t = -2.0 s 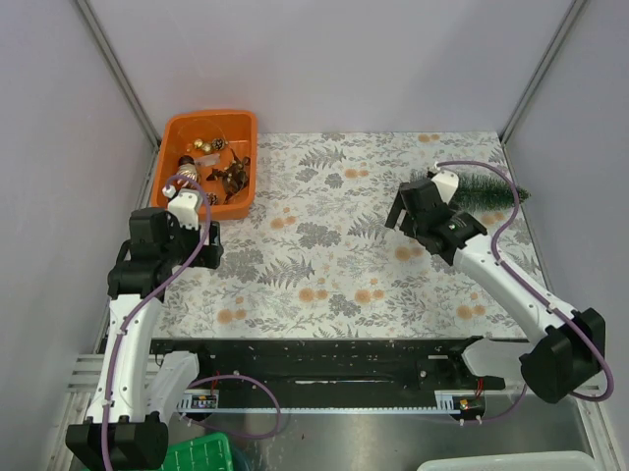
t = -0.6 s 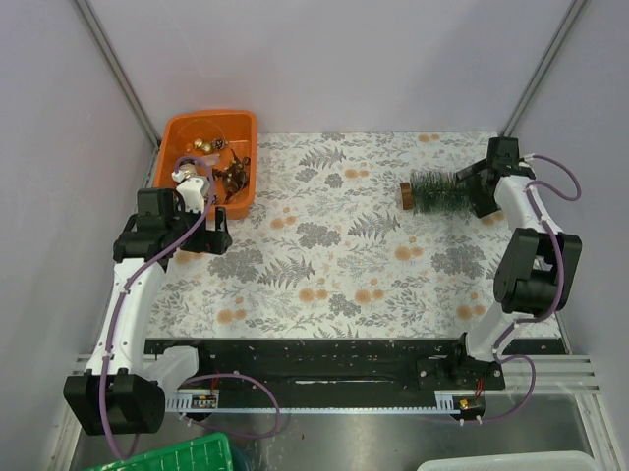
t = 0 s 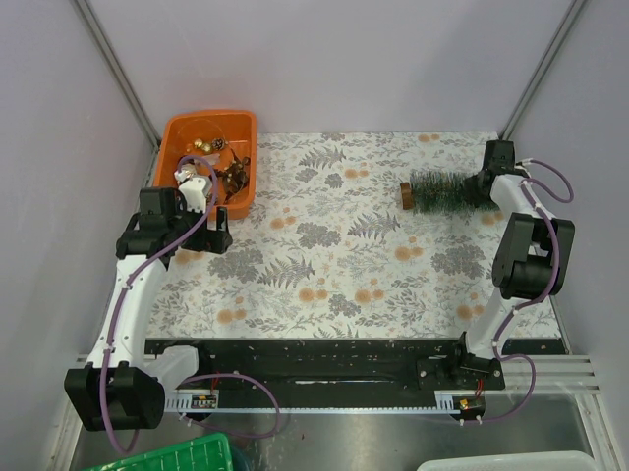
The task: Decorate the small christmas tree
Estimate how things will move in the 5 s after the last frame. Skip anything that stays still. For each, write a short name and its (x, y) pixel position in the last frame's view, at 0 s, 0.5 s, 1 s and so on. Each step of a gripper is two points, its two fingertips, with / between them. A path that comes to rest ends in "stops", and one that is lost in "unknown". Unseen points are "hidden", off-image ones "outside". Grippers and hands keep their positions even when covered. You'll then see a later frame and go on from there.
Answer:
small green christmas tree: (458, 192) (444, 190) (390, 185) (359, 189) (347, 190) (325, 194) (335, 205) (339, 235) (334, 233) (345, 227) (329, 215)
robot's right gripper: (465, 195)/(467, 198) (457, 188)/(457, 188) (401, 190)/(401, 190) (380, 205)/(380, 205) (348, 211)/(348, 211) (336, 218)/(336, 218) (341, 237)/(341, 237) (349, 261)/(349, 261) (354, 259)/(354, 259) (351, 255)/(351, 255) (345, 245)/(345, 245)

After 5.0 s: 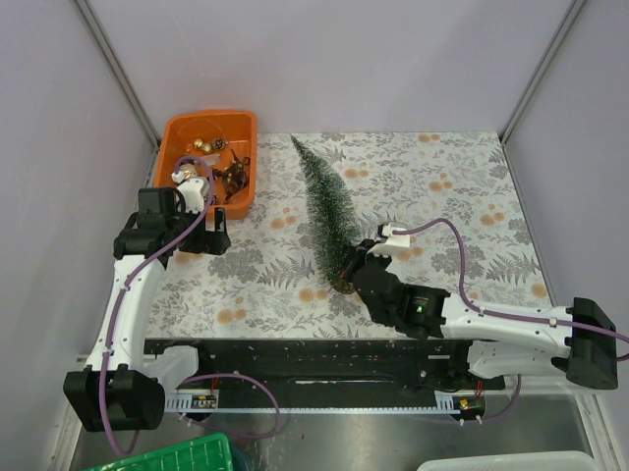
small green christmas tree: (328, 215) (347, 224) (370, 234) (404, 255) (446, 277) (448, 281) (447, 281) (444, 273) (417, 237) (375, 204) (346, 194)
robot's left gripper: (197, 239)/(229, 243) (197, 239)/(229, 243) (196, 238)/(229, 243) (196, 238)/(229, 243) (199, 237)/(231, 240) (210, 222)/(241, 226) (209, 221)/(240, 227) (209, 226)/(241, 232) stops
robot's right gripper: (345, 245)/(345, 245) (346, 251)/(346, 251) (352, 266)/(352, 266) (345, 292)/(355, 292) (350, 269)/(379, 276) (431, 252)/(456, 279) (455, 266)/(475, 294) (457, 276)/(459, 278) (442, 235)/(442, 235) (382, 217)/(382, 217) (353, 213)/(353, 213)

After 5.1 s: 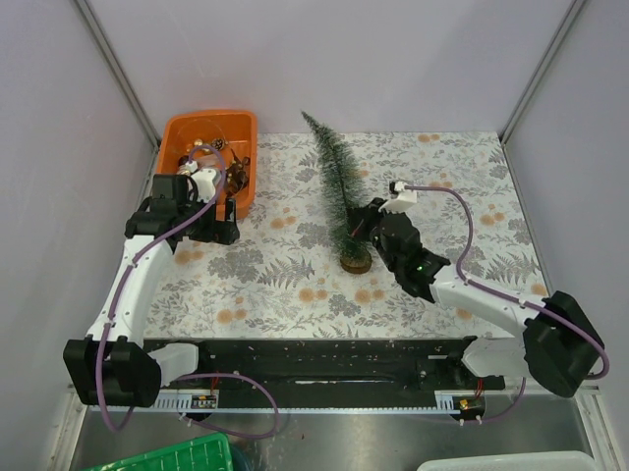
small green christmas tree: (341, 192) (310, 209) (314, 215) (319, 211) stops
orange plastic bin of ornaments: (206, 164) (206, 164) (206, 164) (206, 164) (206, 165) (206, 165) (206, 172) (210, 189) (211, 195) stops
wire string lights with clear battery box: (207, 159) (207, 159) (207, 159) (207, 159) (207, 159) (207, 159) (208, 166) (214, 182) (217, 187) stops
robot's left gripper: (207, 230)/(238, 234) (206, 231)/(238, 236) (206, 231)/(238, 236) (210, 221)/(241, 224) (224, 194)/(255, 197) (235, 194)/(250, 196) (238, 206)/(251, 208) (236, 240)/(261, 243) (193, 188)/(228, 194) (193, 182)/(222, 181) (221, 182)/(247, 180)
robot's right gripper: (351, 210)/(351, 210) (323, 228)/(323, 228) (323, 243)/(325, 243) (323, 250)/(334, 247) (323, 269)/(339, 262) (339, 275)/(348, 270) (350, 273)/(357, 269) (349, 275)/(356, 271) (344, 277)/(353, 272) (345, 280)/(354, 275) (342, 282)/(351, 277)

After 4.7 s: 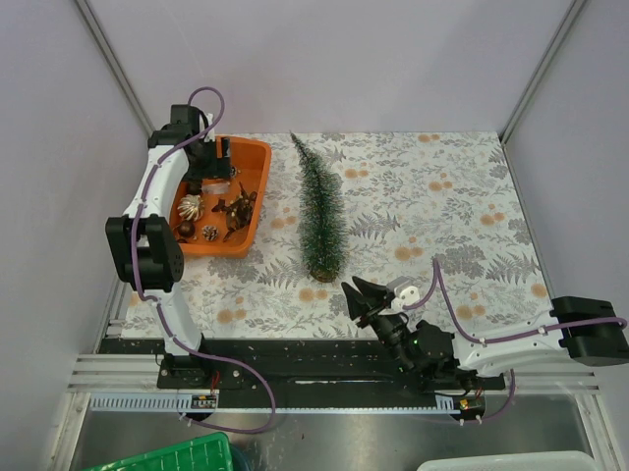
wire string lights with clear battery box: (217, 187) (217, 187) (217, 187) (217, 187) (218, 187) (232, 200) (212, 236) (243, 293) (267, 320) (228, 293) (248, 326)
robot's left gripper: (204, 181)/(231, 179) (226, 182)/(251, 181) (238, 181)/(243, 181) (230, 190)/(247, 190) (235, 173)/(235, 173) (188, 105)/(188, 105) (157, 114)/(157, 114) (205, 224)/(205, 224) (220, 259)/(220, 259) (220, 272)/(220, 272) (221, 278)/(221, 278)
robot's right gripper: (342, 282)/(352, 276) (342, 281)/(351, 276) (342, 280)/(351, 275) (342, 279)/(350, 275) (339, 279)/(346, 275) (339, 278)/(344, 276) (322, 277)/(329, 272) (295, 276)/(307, 265) (265, 283)/(280, 263) (250, 298)/(266, 271) (250, 302)/(269, 270)

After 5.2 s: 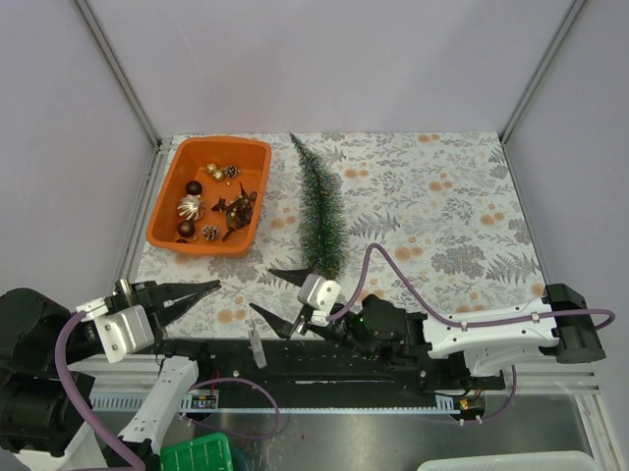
wire string lights with clear battery box: (257, 345) (236, 316) (263, 376) (251, 319) (273, 373) (272, 341) (269, 344) (264, 340) (265, 338) (263, 324) (260, 262)
robot's left gripper: (222, 280)/(222, 280) (222, 280)/(222, 280) (220, 287)/(220, 287) (221, 287)/(221, 287) (226, 311)/(226, 311) (218, 267)/(236, 309) (189, 217)/(228, 264) (203, 165)/(237, 207) (228, 163)/(252, 200) (242, 172)/(245, 175) (227, 163)/(229, 165)
robot's right gripper: (250, 301)/(268, 270) (266, 298)/(284, 269) (261, 291)/(278, 264) (254, 268)/(254, 268) (218, 198)/(218, 198) (196, 189)/(196, 189) (200, 124)/(200, 124) (197, 85)/(197, 85) (207, 61)/(207, 61) (210, 67)/(210, 67) (286, 25)/(286, 25)

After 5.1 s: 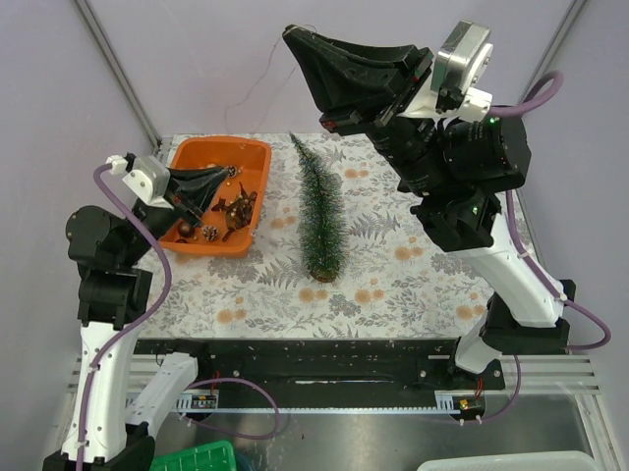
wire string lights with clear battery box: (258, 238) (293, 322) (299, 317) (305, 310) (306, 308) (300, 312) (287, 308) (302, 309) (310, 306) (307, 304) (305, 304)
robot's left gripper: (225, 166)/(227, 168) (235, 194)/(260, 227) (268, 249)/(273, 292) (290, 237)/(296, 275) (299, 237)/(304, 273) (302, 261)/(302, 261) (299, 264)/(299, 264) (292, 260)/(293, 265) (292, 233)/(298, 267) (305, 218)/(312, 252) (285, 203)/(285, 204)
robot's right gripper: (287, 25)/(287, 25) (255, 41)/(255, 41) (250, 38)/(250, 38) (243, 39)/(243, 39) (236, 47)/(236, 47) (237, 43)/(237, 43) (257, 45)/(257, 45) (273, 25)/(273, 25) (254, 20)/(254, 20) (249, 20)/(249, 20) (258, 9)/(258, 9)

